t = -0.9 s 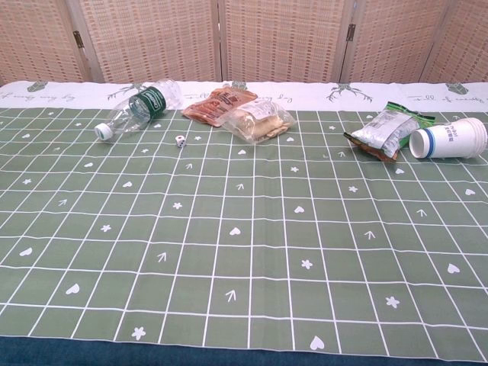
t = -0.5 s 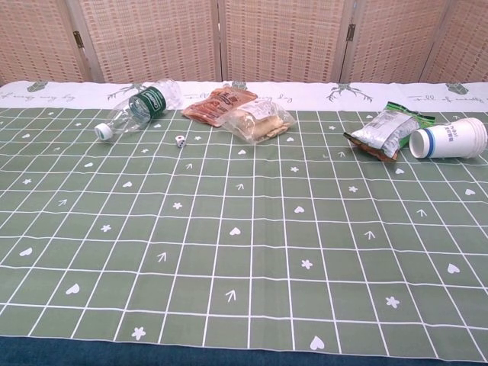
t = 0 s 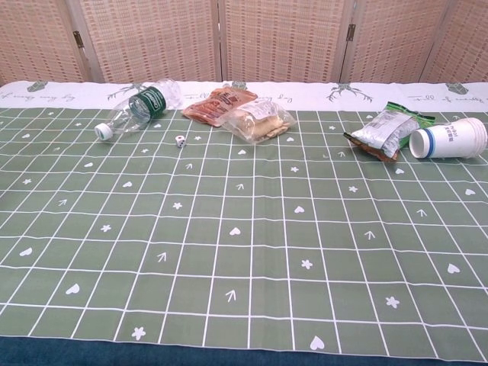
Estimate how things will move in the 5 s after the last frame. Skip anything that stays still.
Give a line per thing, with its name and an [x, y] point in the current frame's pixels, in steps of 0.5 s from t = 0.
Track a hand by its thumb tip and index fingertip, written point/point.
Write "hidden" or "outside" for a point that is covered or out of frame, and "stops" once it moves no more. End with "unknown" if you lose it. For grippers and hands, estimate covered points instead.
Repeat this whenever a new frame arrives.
left robot hand: outside [44, 131]/[76, 68] [116, 142]/[145, 95] [144, 143]/[161, 114] [159, 145]/[166, 126] [174, 146]/[180, 130] [176, 150]/[181, 136] [180, 149]/[182, 140] [181, 149]/[181, 142] [181, 149]/[181, 142] [186, 135]/[187, 128]

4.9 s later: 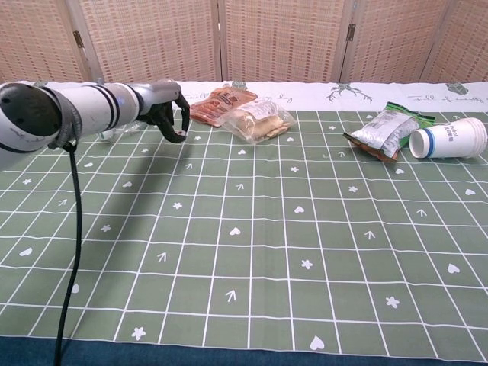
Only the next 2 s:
small white die: [181, 135] [189, 124] [210, 136] [217, 141] [217, 142]
left robot hand: [185, 138]/[185, 131] [191, 128]/[192, 119] [189, 92]/[194, 35] [124, 106]/[132, 55] outside

